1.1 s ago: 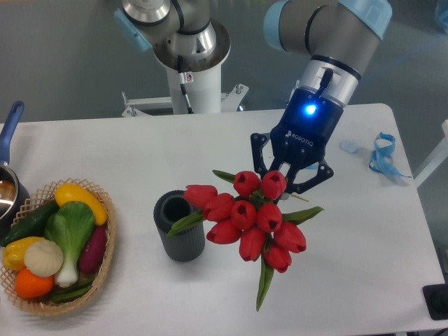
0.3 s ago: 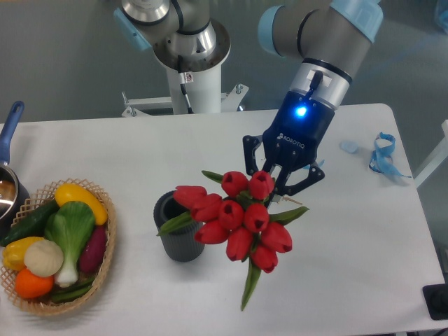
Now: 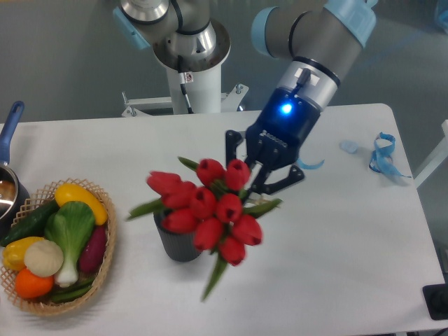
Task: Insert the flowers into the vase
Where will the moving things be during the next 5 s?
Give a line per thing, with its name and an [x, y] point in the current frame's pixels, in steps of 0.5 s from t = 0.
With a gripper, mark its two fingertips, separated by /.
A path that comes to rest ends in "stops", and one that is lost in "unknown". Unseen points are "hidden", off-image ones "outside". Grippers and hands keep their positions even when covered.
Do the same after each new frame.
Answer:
red tulip bouquet: [212, 209] [164, 172] [148, 155] [145, 152] [149, 163] [155, 186] [155, 196] [164, 205] [179, 211] stops
gripper: [238, 212]/[230, 207] [178, 193]/[170, 185] [154, 174]/[148, 165] [154, 179]/[148, 171] [159, 187]/[153, 179] [165, 202]/[159, 194] [166, 212]/[160, 203] [174, 219]/[160, 201] [190, 227]/[164, 193] [220, 211]/[190, 182] [304, 179]/[268, 162]

